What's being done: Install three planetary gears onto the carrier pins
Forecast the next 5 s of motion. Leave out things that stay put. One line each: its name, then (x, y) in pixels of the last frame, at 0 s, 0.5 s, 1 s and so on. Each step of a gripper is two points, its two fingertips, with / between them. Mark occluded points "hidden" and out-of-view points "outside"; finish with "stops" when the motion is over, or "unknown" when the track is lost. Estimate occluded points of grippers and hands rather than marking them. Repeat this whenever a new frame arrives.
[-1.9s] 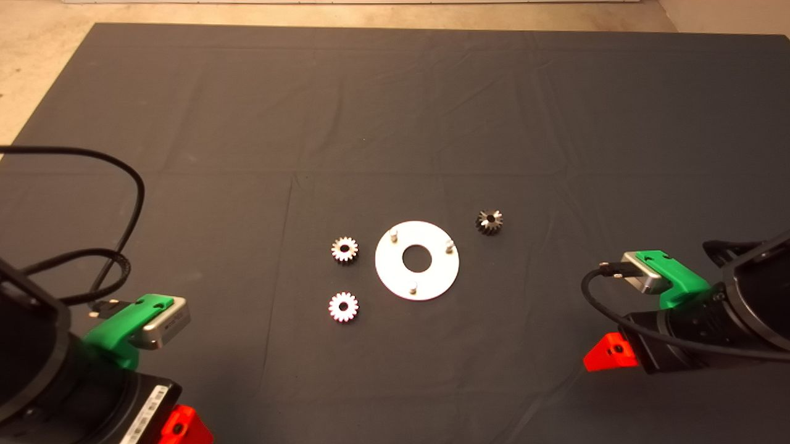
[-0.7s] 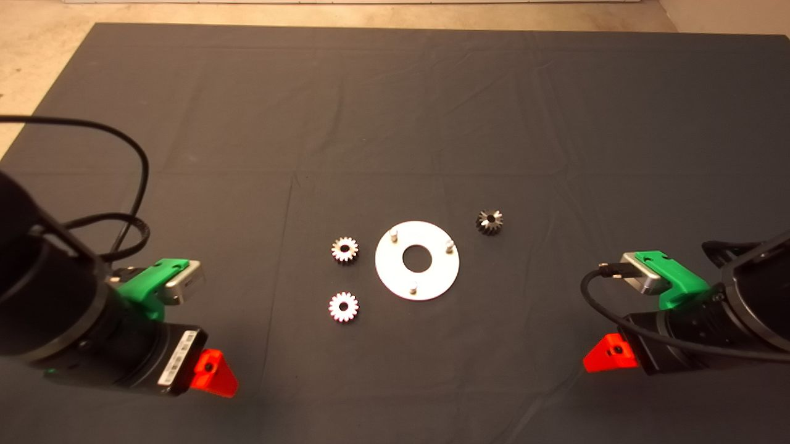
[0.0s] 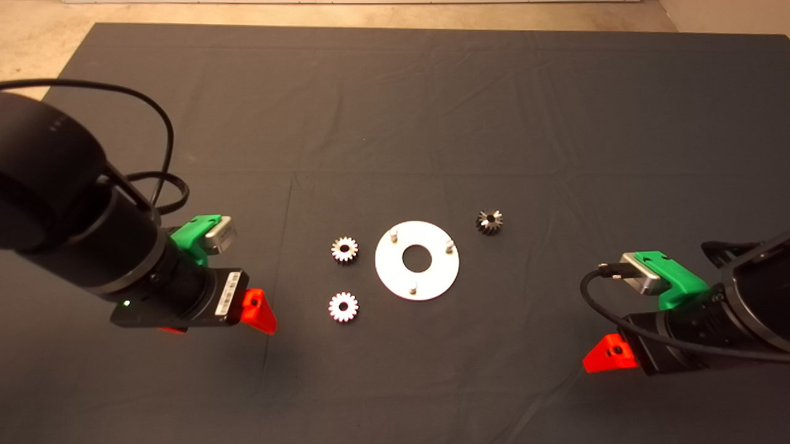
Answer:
robot's left gripper: (187, 336)/(265, 331) (257, 288)/(327, 287) (272, 283)/(336, 278) (281, 261)/(342, 257) (300, 247)/(358, 244) (307, 251)/(363, 247) (317, 256)/(372, 252) (318, 250)/(372, 248) (323, 256)/(376, 254) (326, 257)/(379, 255) (330, 255)/(379, 254)

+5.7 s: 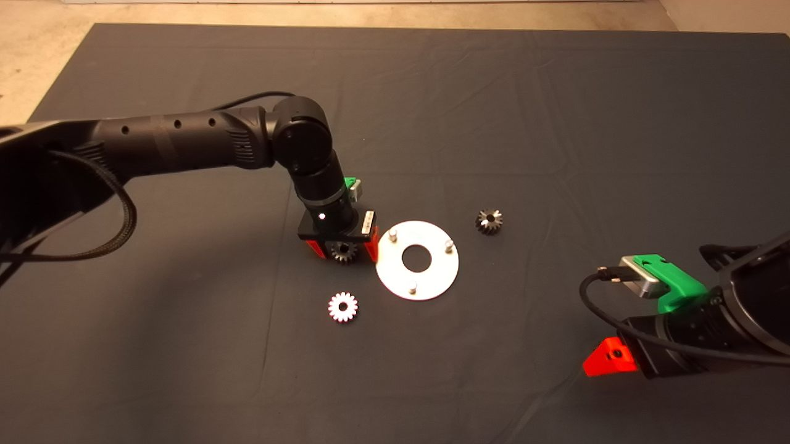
robot's left gripper: (330, 258)/(372, 257) (325, 257)/(362, 258) stops

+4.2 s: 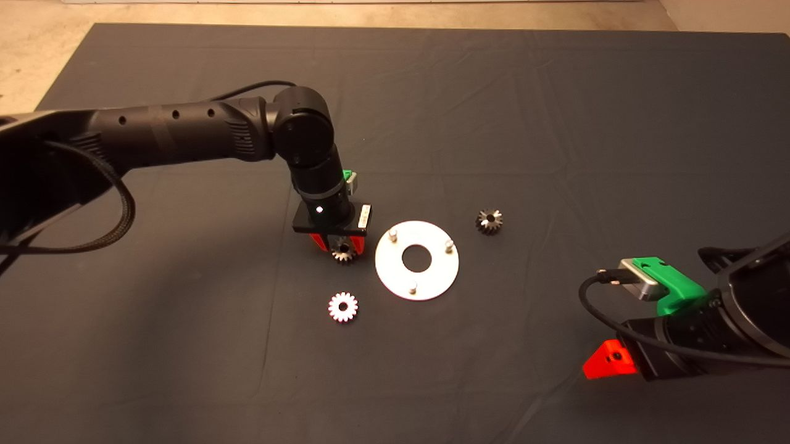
silver metal gear: (343, 250) (344, 250) (345, 250) (340, 246) (330, 238) (337, 239) (355, 243) (375, 238) (382, 229) stops
robot's left gripper: (332, 251)/(358, 251) (338, 253)/(362, 253) (340, 252)/(361, 252) (339, 251)/(358, 252) (326, 247)/(345, 249) (334, 245)/(353, 247) (353, 243)/(373, 245) (362, 235)/(381, 238) (380, 227)/(399, 231) stops
robot's right gripper: (594, 373)/(667, 368) (594, 374)/(667, 369) (594, 374)/(667, 369) (594, 374)/(667, 369) (595, 374)/(668, 369) (601, 371)/(676, 369) (616, 367)/(694, 371) stops

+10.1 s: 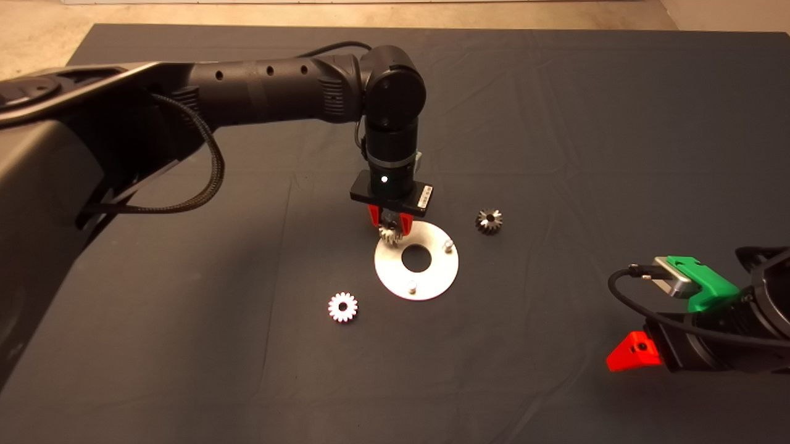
robot's left gripper: (385, 228)/(403, 232) (386, 228)/(403, 232) (386, 228)/(403, 232) (387, 232)/(405, 235) (386, 232)/(406, 236) (384, 231)/(409, 236) (345, 216)/(377, 222) (292, 244)/(335, 244) (292, 262)/(344, 257) (294, 268)/(350, 263) (297, 288)/(354, 279)

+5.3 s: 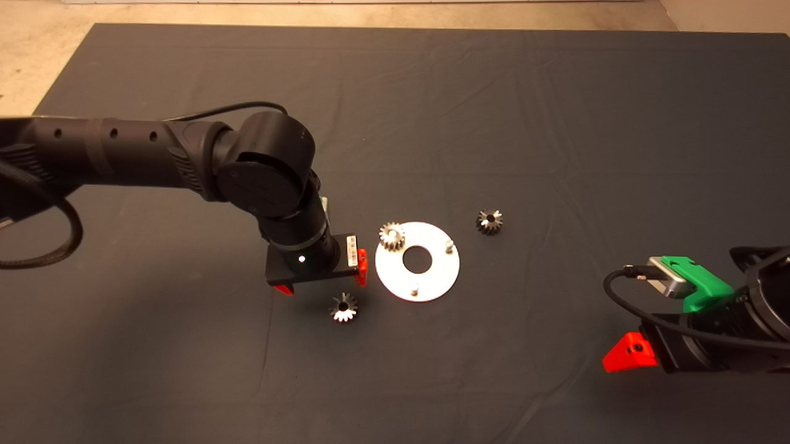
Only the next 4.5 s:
robot's left gripper: (298, 294)/(357, 284) (311, 309)/(369, 295) (318, 319)/(374, 306) (325, 316)/(380, 305) (327, 315)/(377, 305) (331, 315)/(374, 307) (332, 327)/(373, 320) (327, 327)/(365, 321) (333, 327)/(371, 323) (336, 322)/(373, 319)

